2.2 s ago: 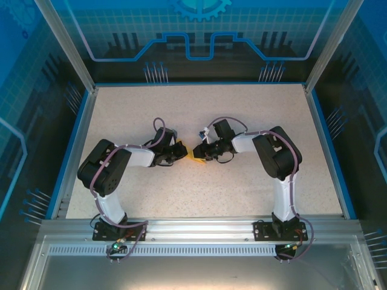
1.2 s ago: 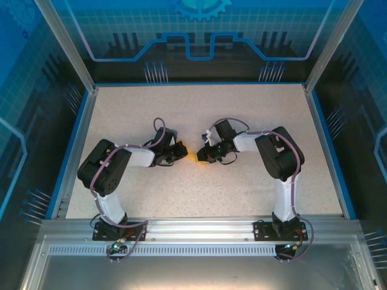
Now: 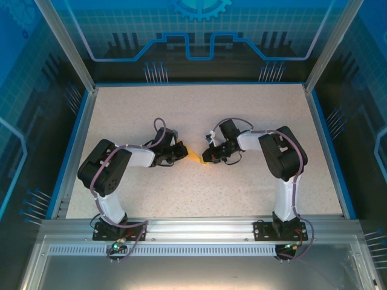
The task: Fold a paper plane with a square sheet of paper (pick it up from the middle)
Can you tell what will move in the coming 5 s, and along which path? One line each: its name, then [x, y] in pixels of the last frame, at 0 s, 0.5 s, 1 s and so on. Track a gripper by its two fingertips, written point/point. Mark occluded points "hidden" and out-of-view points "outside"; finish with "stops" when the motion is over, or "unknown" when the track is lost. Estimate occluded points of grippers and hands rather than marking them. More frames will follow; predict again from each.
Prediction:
robot's left gripper: [185, 153]/[186, 153] [186, 152]/[186, 152] [186, 152]/[186, 152] [186, 152]/[186, 152] [186, 152]/[186, 152] [186, 152]/[186, 152] [186, 152]/[187, 152] [186, 152]/[187, 152] [190, 154]/[193, 152] [195, 157]/[197, 156] [194, 157]/[195, 156]

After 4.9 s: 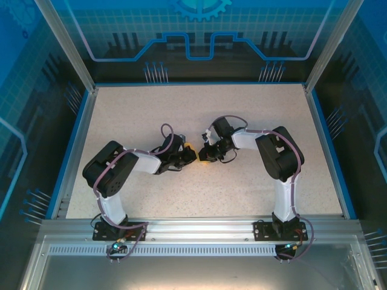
robot's left gripper: [194, 157]/[195, 156] [190, 153]/[191, 153] [179, 147]/[180, 147] [165, 142]/[166, 142] [178, 139]/[179, 138] [190, 151]/[192, 150] [178, 148]/[179, 146] [163, 144]/[165, 143] [164, 141]/[172, 137] [179, 142]/[194, 139] [178, 145]/[189, 145]
robot's right gripper: [199, 161]/[200, 161] [199, 162]/[200, 162] [199, 162]/[200, 162] [199, 162]/[200, 162] [199, 162]/[200, 162] [199, 162]/[200, 162] [199, 162]/[200, 162] [199, 161]/[200, 162] [196, 149]/[205, 149] [223, 149]/[238, 151] [230, 147]/[245, 150]

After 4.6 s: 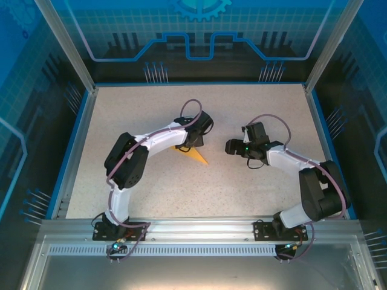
orange paper plane: [187, 149] [188, 150] [189, 148] [190, 145] [191, 142] [200, 145] [198, 155] [191, 155] stops
robot's left gripper: [180, 143]/[194, 141] [177, 146]/[187, 146] [179, 146]/[190, 145] [184, 146]/[188, 146] [184, 141]/[185, 140] [196, 137]/[196, 137] [192, 150]/[193, 150] [183, 152]/[183, 151] [184, 151]/[184, 151] [184, 152]/[184, 152] [182, 156]/[182, 155]
robot's right gripper: [228, 148]/[243, 150] [230, 147]/[245, 150] [230, 147]/[245, 150] [230, 147]/[245, 150] [230, 146]/[244, 150] [230, 147]/[244, 150] [225, 147]/[238, 151] [197, 155]/[208, 156] [193, 158]/[198, 158] [191, 161]/[196, 162] [192, 159]/[199, 160]

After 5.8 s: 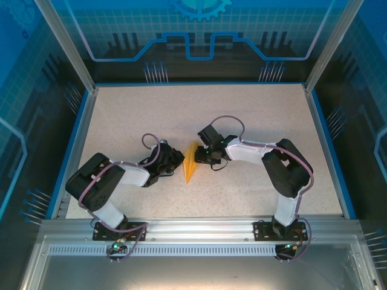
robot's left gripper: [181, 156]/[182, 156] [177, 156]/[182, 152] [189, 155]/[191, 154] [188, 161]/[189, 161] [188, 162]/[188, 162] [188, 162]/[188, 162] [188, 162]/[188, 162] [188, 162]/[188, 162] [187, 159]/[188, 158] [178, 158]/[183, 155] [181, 161]/[184, 159]
robot's right gripper: [198, 159]/[203, 160] [203, 159]/[203, 159] [201, 158]/[201, 158] [202, 158]/[203, 158] [200, 160]/[205, 159] [195, 159]/[201, 158] [193, 167]/[199, 166] [192, 168]/[197, 168] stops

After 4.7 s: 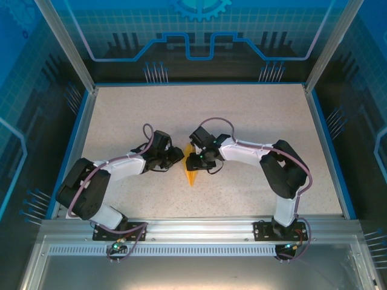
orange paper plane: [191, 161] [192, 161] [192, 162] [192, 162] [192, 161] [218, 135] [222, 131] [221, 133] stops
robot's left gripper: [177, 159]/[182, 156] [184, 158]/[185, 157] [184, 159]/[185, 159] [184, 160]/[185, 159] [175, 162]/[180, 158] [164, 162]/[173, 156] [162, 162]/[172, 157] [160, 159]/[170, 153] [140, 146]/[157, 138] [109, 147]/[129, 138] [115, 143]/[136, 138]
robot's right gripper: [190, 168]/[198, 168] [190, 168]/[198, 167] [188, 168]/[197, 168] [191, 169]/[195, 169] [193, 169]/[195, 169] [218, 142]/[219, 142] [224, 141]/[226, 140] [222, 139]/[227, 139] [241, 119]/[263, 122] [273, 142]/[295, 149] [261, 138]/[283, 140]

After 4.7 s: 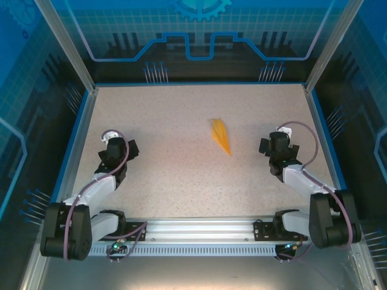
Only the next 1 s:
robot's left gripper: [108, 150]/[129, 143] [119, 139]/[139, 136] [124, 140]/[143, 138]
robot's right gripper: [268, 142]/[290, 147] [258, 134]/[279, 134] [252, 134]/[273, 132]

